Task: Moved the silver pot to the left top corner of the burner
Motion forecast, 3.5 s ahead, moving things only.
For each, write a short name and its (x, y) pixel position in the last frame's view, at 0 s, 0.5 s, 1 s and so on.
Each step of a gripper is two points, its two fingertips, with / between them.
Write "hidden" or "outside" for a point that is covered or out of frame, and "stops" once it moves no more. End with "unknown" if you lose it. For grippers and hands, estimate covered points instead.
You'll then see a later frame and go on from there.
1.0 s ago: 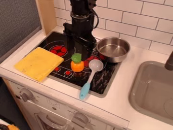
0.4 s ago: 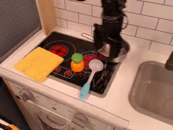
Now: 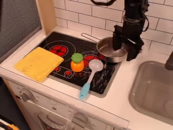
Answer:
silver pot: (113, 50) (113, 50) (111, 50) (97, 44) (75, 33) (65, 41) (61, 41) (59, 41)
black robot gripper: (116, 50)/(129, 60) (117, 56)/(125, 64) (118, 59)/(120, 65) (104, 52)/(106, 57) (82, 41)/(85, 45) (73, 50)/(75, 53) (67, 49)/(72, 54) (63, 46)/(72, 53)

